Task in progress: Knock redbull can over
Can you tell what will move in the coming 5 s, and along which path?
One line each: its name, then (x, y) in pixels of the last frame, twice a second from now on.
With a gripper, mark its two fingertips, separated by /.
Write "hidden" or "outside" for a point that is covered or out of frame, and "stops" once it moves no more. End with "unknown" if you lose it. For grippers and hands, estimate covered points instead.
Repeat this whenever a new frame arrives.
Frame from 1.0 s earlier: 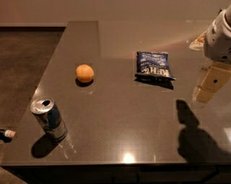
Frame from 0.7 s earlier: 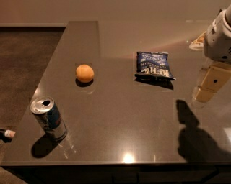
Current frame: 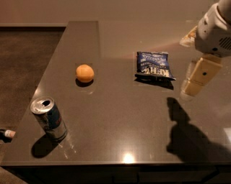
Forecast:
blue and silver Red Bull can: (49, 119) (49, 119) (49, 119) (49, 119) (49, 119) (49, 119) (49, 119) (49, 119) (49, 119) (60, 105) (71, 90)
robot gripper: (185, 98)/(181, 43) (138, 95)/(139, 41) (102, 102)/(105, 47) (82, 113)/(84, 55) (63, 124)/(62, 63) (49, 134)/(46, 71) (47, 141)/(44, 78) (45, 141)/(39, 89) (43, 130)/(43, 105) (54, 113)/(55, 91) (65, 96)/(66, 77)

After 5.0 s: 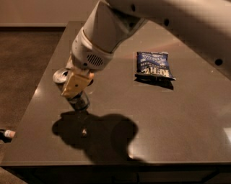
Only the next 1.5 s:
blue and silver Red Bull can: (71, 90) (89, 85) (106, 80) (114, 84)
robot gripper: (65, 96)/(66, 77) (84, 91)/(84, 73) (102, 86)/(101, 70) (111, 92)/(109, 76)

